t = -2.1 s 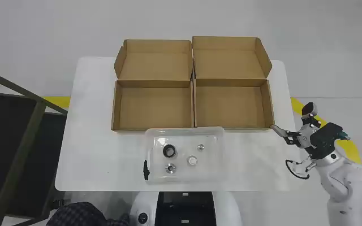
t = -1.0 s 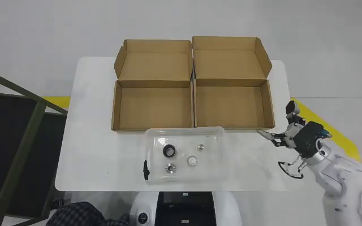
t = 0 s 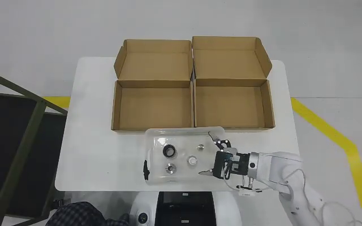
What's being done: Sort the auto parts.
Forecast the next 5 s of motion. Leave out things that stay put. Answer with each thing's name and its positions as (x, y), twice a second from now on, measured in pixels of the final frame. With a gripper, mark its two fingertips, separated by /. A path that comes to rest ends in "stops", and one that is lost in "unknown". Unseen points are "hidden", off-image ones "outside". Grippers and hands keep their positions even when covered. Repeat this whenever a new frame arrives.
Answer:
clear bottle with white cap: (192, 161) (192, 161) (192, 159) (192, 157) (193, 155) (195, 152) (200, 144) (210, 131) (222, 119) (221, 114) (214, 106)
robot's right gripper: (199, 175)/(207, 134) (193, 177)/(198, 137) (192, 175)/(196, 137) (189, 167)/(191, 147) (188, 162)/(189, 152) (190, 158)/(191, 148) (195, 150)/(197, 139) (207, 135)/(210, 123) (219, 123)/(223, 111) (217, 120)/(221, 109) (210, 108)/(215, 98)

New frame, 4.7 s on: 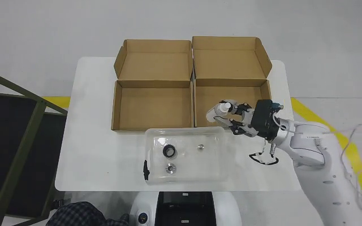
clear bottle with white cap: (218, 111) (212, 103) (209, 99) (208, 100) (209, 101) stops
robot's right gripper: (214, 116)/(218, 105) (207, 104)/(212, 95) (204, 100)/(209, 93) (203, 99)/(209, 92) (201, 111)/(216, 89) (202, 123)/(218, 88) (197, 161)/(204, 119) (197, 170)/(202, 130) (197, 170)/(202, 133) (198, 161)/(202, 135) (199, 155)/(201, 138)

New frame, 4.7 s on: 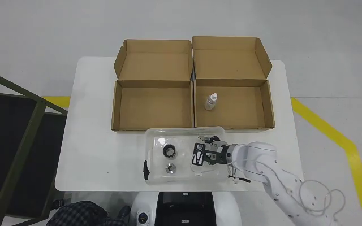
small vial with silver cap: hidden hidden hidden hidden (200, 135) (204, 131) (211, 124) (218, 117) (222, 116) (228, 109) (227, 107)
robot's right gripper: (198, 158)/(202, 136) (198, 153)/(201, 140) (197, 150)/(198, 144) (187, 153)/(188, 147) (193, 141)/(195, 134) (213, 129)/(214, 122) (223, 119)/(224, 112) (217, 119)/(219, 113) (218, 120)/(220, 115) (226, 109)/(229, 105) (224, 106)/(227, 103)

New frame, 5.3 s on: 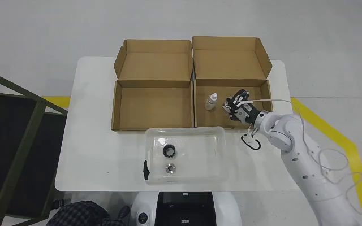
robot's right gripper: (222, 106)/(225, 102) (221, 108)/(224, 104) (217, 110)/(228, 98) (213, 120)/(223, 102) (196, 156)/(201, 130) (186, 166)/(188, 141) (184, 165)/(185, 141) (176, 163)/(178, 138) (169, 164)/(171, 138) (167, 160)/(169, 139) (166, 156)/(167, 141)

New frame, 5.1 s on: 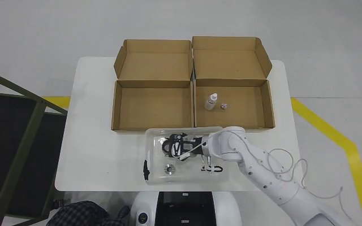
black cylindrical bushing: (169, 147) (172, 145) (186, 134) (197, 127) (198, 123) (189, 116) (181, 110) (180, 112) (179, 114) (179, 115) hidden
robot's right gripper: (166, 155)/(167, 140) (169, 153)/(171, 136) (182, 143)/(185, 125) (192, 136)/(196, 117) (193, 131)/(197, 114) (181, 123)/(186, 107) (175, 116)/(181, 102) (174, 118)/(180, 104) (174, 120)/(179, 107) (173, 122)/(180, 105) (169, 125)/(176, 102)

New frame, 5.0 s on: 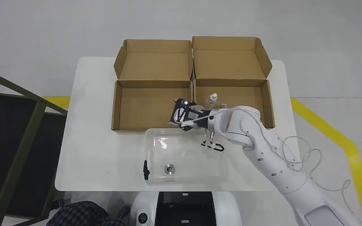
silver metal flange: (170, 169) (170, 169) (170, 169) (170, 169) hidden hidden hidden hidden (169, 154) (179, 144) (189, 136)
robot's right gripper: (169, 125)/(176, 102) (167, 157)/(170, 128) (174, 169)/(174, 140) (179, 172)/(177, 144) (174, 174)/(172, 148) (169, 177)/(166, 152) (166, 174)/(164, 162) (165, 166)/(163, 155) (166, 163)/(166, 150) (176, 149)/(177, 136) (186, 141)/(188, 127)

